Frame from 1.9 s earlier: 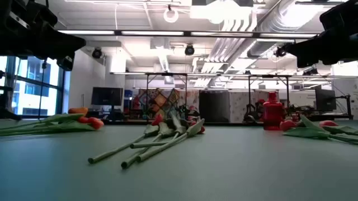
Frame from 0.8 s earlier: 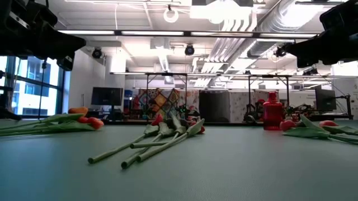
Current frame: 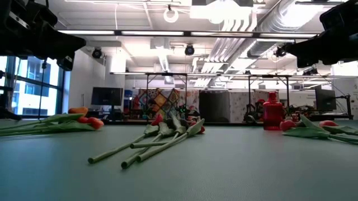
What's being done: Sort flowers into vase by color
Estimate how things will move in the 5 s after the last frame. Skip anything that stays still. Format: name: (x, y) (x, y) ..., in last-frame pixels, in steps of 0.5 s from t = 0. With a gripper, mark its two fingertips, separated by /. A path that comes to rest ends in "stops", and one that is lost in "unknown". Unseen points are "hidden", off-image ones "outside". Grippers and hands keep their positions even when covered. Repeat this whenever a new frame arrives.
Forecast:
robot's left gripper: (85, 43)/(85, 43) (88, 38)/(88, 38) (92, 42)/(92, 42) (93, 26)/(93, 26) (96, 16)/(96, 16) (106, 29)/(105, 19) (103, 33)/(102, 21) (101, 39)/(100, 28) (95, 65)/(97, 55) (64, 109)/(71, 104) (48, 121)/(54, 118)
robot's right gripper: (287, 51)/(287, 51) (287, 51)/(287, 51) (280, 51)/(280, 51) (284, 12)/(284, 12) (281, 22)/(281, 22) (268, 14)/(268, 14) (244, 26)/(244, 26) (246, 22)/(255, 33) (247, 51)/(263, 62) (247, 54)/(262, 65) (247, 55)/(262, 65)

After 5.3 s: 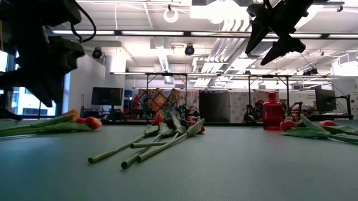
orange tulip: (42, 123) (42, 123) (42, 123) (56, 107) (73, 77) (92, 44) hidden hidden hidden hidden hidden
orange tulip: (54, 128) (54, 128) (54, 128) (67, 129) stops
red tulip: (44, 127) (44, 127) (44, 127) (53, 128) stops
robot's left gripper: (48, 106)/(54, 103) (23, 121)/(31, 119) (29, 133)/(33, 133) (50, 114)/(51, 114) (103, 66)/(103, 66) (120, 11)/(120, 11) outside outside outside outside outside
robot's right gripper: (248, 55)/(262, 65) (248, 54)/(262, 64) (248, 54)/(261, 64) (248, 53)/(261, 64) (235, 45)/(247, 58) (234, 41)/(246, 56) (229, 31)/(241, 48) (227, 18)/(240, 37) (210, 30)/(225, 51) (203, 30)/(218, 51) (202, 33)/(217, 53)

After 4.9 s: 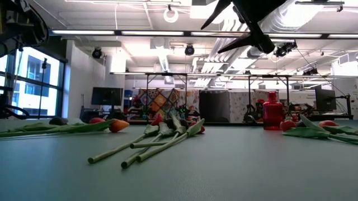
robot's right gripper: (203, 32)/(217, 53) (202, 32)/(217, 53) (202, 31)/(216, 52) (201, 30)/(216, 52) (202, 26)/(216, 49) (202, 25)/(216, 48) (200, 21)/(213, 45) (200, 17)/(212, 42) (200, 12)/(212, 39) (200, 8)/(212, 36) outside/(212, 30)

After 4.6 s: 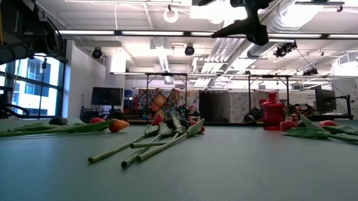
robot's right gripper: (201, 8)/(212, 36) outside/(212, 28) outside/(204, 17) outside/(204, 9) outside outside outside outside outside outside outside

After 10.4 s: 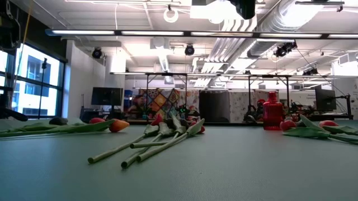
orange tulip: (68, 129) (68, 129) (68, 129) (68, 129) (68, 129) (68, 129) (68, 129) (68, 129) (76, 108) (83, 63) (80, 39)
robot's left gripper: outside outside (44, 25)/(42, 6) (54, 38)/(58, 27) (89, 59)/(97, 51) (107, 104)/(115, 103) (102, 131)/(110, 134) (106, 129)/(108, 130) (120, 111)/(120, 111) (134, 41)/(134, 41) outside
robot's right gripper: outside outside/(201, 11) outside/(202, 16) (201, 10)/(216, 39) (202, 7)/(217, 37) (210, 3)/(225, 35) outside/(228, 33) stops

